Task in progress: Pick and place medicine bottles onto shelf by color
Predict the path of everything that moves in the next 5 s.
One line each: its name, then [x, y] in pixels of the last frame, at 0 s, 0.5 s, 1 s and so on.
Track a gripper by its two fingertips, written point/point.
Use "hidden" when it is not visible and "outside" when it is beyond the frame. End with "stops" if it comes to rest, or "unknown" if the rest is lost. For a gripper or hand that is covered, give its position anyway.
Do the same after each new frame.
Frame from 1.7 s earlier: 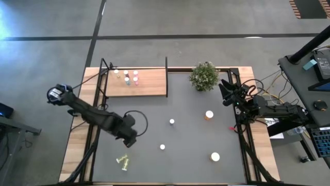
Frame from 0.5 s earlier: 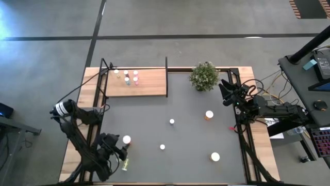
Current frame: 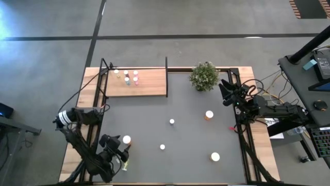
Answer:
orange pill bottle with white cap: [127, 141] [127, 141] [127, 141] [130, 138] [140, 122] [150, 102] [152, 91] [150, 87] [150, 83] stops
robot's left gripper: [121, 137]/[131, 145] [123, 135]/[133, 142] [126, 136]/[132, 140] [130, 136]/[134, 139] [140, 115]/[144, 118] [154, 95]/[159, 98] [151, 87]/[156, 89] [150, 81]/[155, 82] stops

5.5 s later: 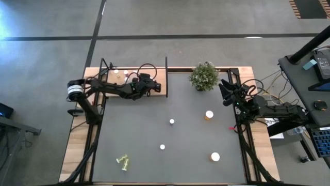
robot's left gripper: [149, 78]/[155, 80] [148, 72]/[155, 74] [156, 79]/[161, 81] [154, 86]/[159, 88] [151, 81]/[157, 83] [148, 77]/[154, 79] [148, 75]/[154, 76] [151, 72]/[157, 73] [150, 71]/[156, 73] [155, 74]/[161, 77] [162, 86]/[167, 91]

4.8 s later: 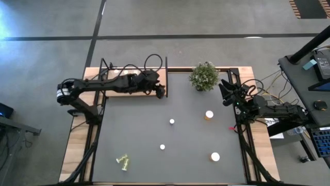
robot's left gripper: [159, 81]/[164, 85] [169, 97]/[173, 102] [173, 113]/[178, 118] [173, 118]/[177, 125] [172, 118]/[176, 124] [143, 140]/[149, 142] [119, 164]/[126, 166] [120, 168]/[128, 170] [122, 167]/[129, 170] [125, 166]/[129, 168] [131, 165]/[134, 166]

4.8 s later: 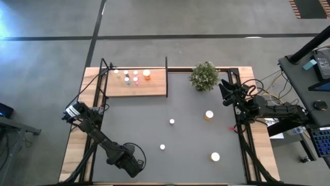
robot's left gripper: [128, 166]/[131, 167] [136, 153]/[139, 154] [143, 124]/[146, 125] [141, 109]/[143, 111] [139, 109]/[139, 111] [143, 111]/[145, 113] [141, 114]/[144, 114] [140, 114]/[145, 114] [139, 108]/[145, 112] [146, 101]/[141, 107] [147, 107]/[140, 109]

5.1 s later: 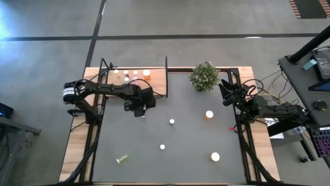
small yellow bottle with white cap: [143, 114] [143, 113] hidden hidden [150, 109] [142, 103] [135, 96] [128, 90] [123, 91] stops
robot's left gripper: [147, 108]/[140, 109] [147, 111]/[140, 112] [146, 111]/[140, 112] [145, 110]/[142, 111] [148, 105]/[147, 107] [145, 91]/[146, 93] [134, 84]/[136, 86] [128, 88]/[130, 89] [122, 90]/[125, 90] stops

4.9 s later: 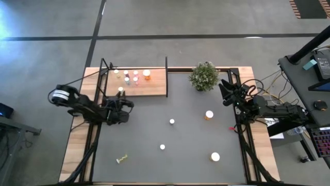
small yellow bottle with white cap: [121, 92] [123, 90] [121, 87] [120, 85] [120, 83] stops
robot's left gripper: [121, 91]/[124, 91] [123, 89]/[125, 89] [121, 86]/[123, 86] [119, 85]/[122, 84] [119, 83]/[121, 82] [118, 82]/[120, 82] [117, 82]/[119, 81] [116, 82]/[120, 81] [117, 83]/[122, 82] [116, 84]/[121, 84] [117, 85]/[122, 85]

